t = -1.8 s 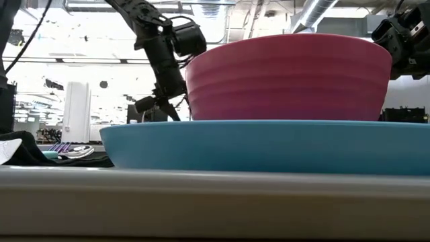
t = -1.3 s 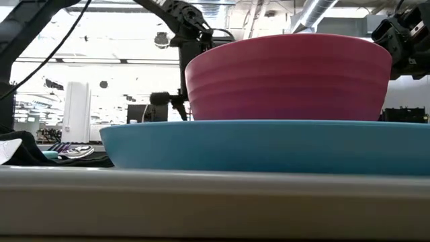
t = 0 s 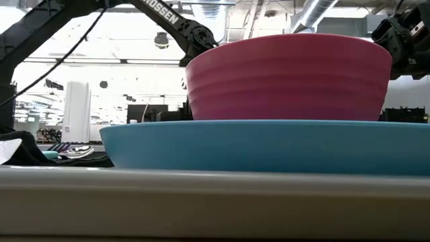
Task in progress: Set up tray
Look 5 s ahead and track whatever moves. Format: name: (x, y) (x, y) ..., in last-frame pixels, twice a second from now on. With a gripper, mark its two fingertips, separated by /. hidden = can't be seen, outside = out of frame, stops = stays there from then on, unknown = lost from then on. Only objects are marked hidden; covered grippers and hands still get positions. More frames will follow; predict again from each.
gray plastic knife: hidden hidden hidden hidden (147, 45) (81, 28) (42, 73) (61, 121) (57, 145) (55, 159) (54, 159)
robot's left gripper: (198, 159)/(210, 157) (197, 161)/(203, 161) (198, 158)/(200, 158) (193, 107)/(195, 107) (143, 45)/(146, 44) (49, 17)/(54, 17) (46, 82)/(51, 82) (60, 129)/(65, 129) (53, 172)/(59, 171) (41, 171)/(53, 170) (37, 160)/(84, 157)

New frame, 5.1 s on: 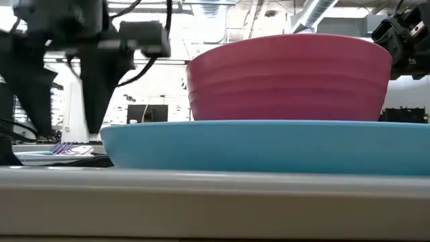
robot's left gripper: (50, 143)/(92, 141) outside outside outside outside outside outside outside outside (101, 47)/(84, 30) (105, 60)/(91, 48)

